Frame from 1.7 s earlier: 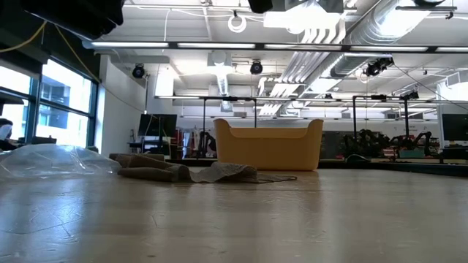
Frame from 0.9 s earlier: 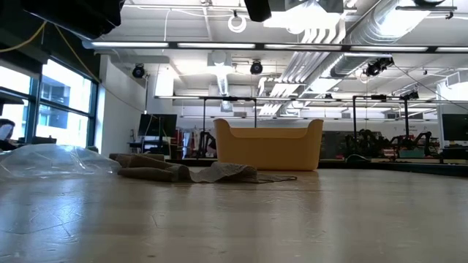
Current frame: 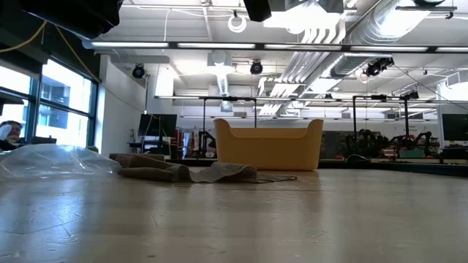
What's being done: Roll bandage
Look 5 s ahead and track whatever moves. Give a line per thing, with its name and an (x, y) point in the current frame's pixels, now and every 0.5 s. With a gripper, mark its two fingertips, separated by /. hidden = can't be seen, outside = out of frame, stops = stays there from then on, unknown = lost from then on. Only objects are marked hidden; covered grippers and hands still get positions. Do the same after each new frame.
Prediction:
orange bandage roll: hidden hidden (351, 1) (371, 74) (383, 83) hidden hidden hidden hidden hidden hidden
robot's left gripper: outside outside outside (282, 62)/(285, 28) (271, 37)/(276, 23) outside outside outside outside outside outside
robot's right gripper: outside outside outside (416, 49)/(416, 49) (428, 89)/(428, 89) outside outside outside outside outside outside

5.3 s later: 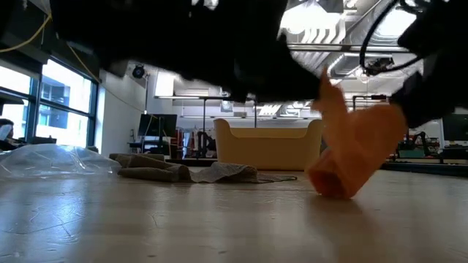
orange bandage roll: (356, 148) (374, 165) (354, 165) (356, 167) (360, 168) (383, 170) (422, 162) (465, 137) (423, 169) (418, 166) (415, 162)
robot's left gripper: (334, 94)/(334, 94) (339, 148)/(339, 148) (282, 149)/(285, 149) (266, 158)/(272, 159) (266, 154)/(273, 155) (267, 152)/(274, 154) (267, 75)/(273, 73) (261, 48)/(267, 42) (254, 50)/(260, 45) (263, 58)/(270, 53) (275, 60)/(282, 54)
robot's right gripper: (386, 117)/(386, 117) (428, 175)/(424, 175) (459, 176)/(447, 178) (391, 94)/(373, 101) (375, 155)/(336, 164) (441, 207)/(382, 197) outside/(460, 169) outside (434, 198)/(413, 201) (446, 190)/(416, 195) (445, 174)/(413, 177)

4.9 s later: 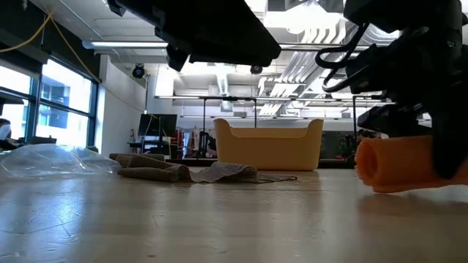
orange bandage roll: (419, 162) (400, 160) (396, 167) stops
robot's left gripper: (272, 59)/(279, 53) (282, 69)/(289, 63) (292, 68)/(297, 59) (176, 84)/(177, 80) outside outside (105, 71)/(105, 71) (37, 129)/(37, 129) (65, 128)/(65, 128) (64, 126)/(64, 126) (55, 128)/(55, 128)
robot's right gripper: (442, 177)/(412, 179) (417, 171)/(391, 174) (395, 145)/(371, 151) (314, 108)/(310, 110) (280, 40)/(276, 57) (276, 75)/(275, 84) (308, 56)/(293, 72) (273, 69)/(266, 81) (292, 59)/(274, 81) (294, 58)/(276, 82) (297, 61)/(280, 87)

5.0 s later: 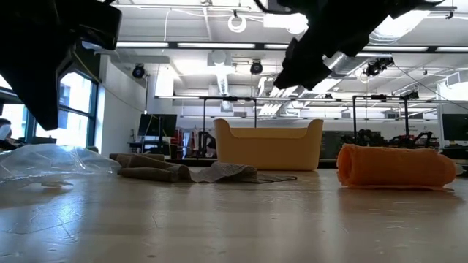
clear zipper bag: (15, 173) (15, 173) (15, 174) (15, 176) (15, 177) (35, 179) (79, 164) (135, 118) (148, 98) (159, 94) (161, 92)
robot's left gripper: (55, 128)/(55, 128) (53, 127)/(53, 128) (53, 189)/(53, 189) (106, 178)/(106, 178) (62, 181)/(44, 179) (107, 203)/(95, 209) (171, 133)/(171, 133) (215, 57)/(215, 57) (223, 33)/(223, 33) (225, 27)/(225, 26) (224, 29)/(224, 29)
robot's right gripper: (297, 61)/(280, 87) (296, 85)/(278, 103) (289, 114)/(270, 130) (278, 113)/(262, 126) (272, 117)/(258, 126) (275, 117)/(262, 128) (290, 118)/(277, 129) (245, 51)/(244, 74) (237, 39)/(240, 53) (235, 36)/(236, 44) (230, 37)/(231, 51)

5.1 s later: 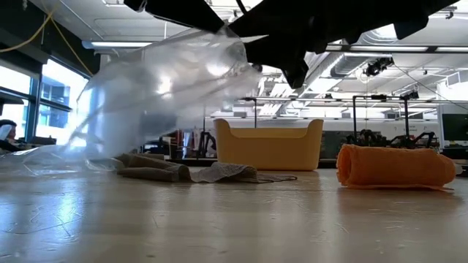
clear zipper bag: (161, 91) (173, 93) (185, 95) (191, 96) (201, 100) (193, 101) (178, 105) (175, 108) (174, 110) (172, 112) (170, 109)
robot's left gripper: (224, 29)/(224, 29) (226, 28)/(226, 27) (227, 25)/(228, 24) (192, 28)/(196, 17) (201, 62)/(206, 53) (196, 46)/(196, 46) (191, 56)/(191, 56) (193, 50)/(193, 50) (199, 54)/(199, 53) (212, 51)/(213, 46) (196, 58)/(195, 55)
robot's right gripper: (230, 35)/(232, 55) (231, 38)/(233, 60) (229, 47)/(229, 49) (232, 50)/(232, 50) (236, 46)/(236, 46) (245, 56)/(245, 57) (252, 12)/(245, 30) (233, 24)/(228, 39) (226, 36)/(226, 37) (226, 36)/(226, 37) (225, 30)/(225, 30)

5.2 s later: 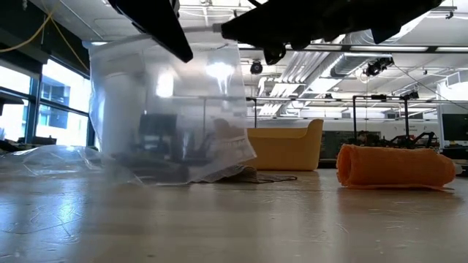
clear zipper bag: (170, 108) (164, 108) (156, 99) (172, 102) (177, 107) (199, 118) (207, 118) stops
robot's left gripper: (192, 59)/(191, 59) (190, 59)/(190, 59) (192, 59)/(192, 59) (222, 57)/(225, 52) (227, 64)/(229, 60) (273, 79)/(278, 77) (278, 78)/(279, 78) (260, 81)/(261, 81) (263, 70)/(263, 66) (285, 70)/(288, 66) (283, 80)/(285, 79)
robot's right gripper: (226, 32)/(226, 33) (226, 35)/(224, 40) (232, 57)/(232, 57) (244, 73)/(244, 73) (258, 76)/(258, 76) (278, 80)/(278, 80) (281, 79)/(281, 79) (283, 81)/(283, 81) stops

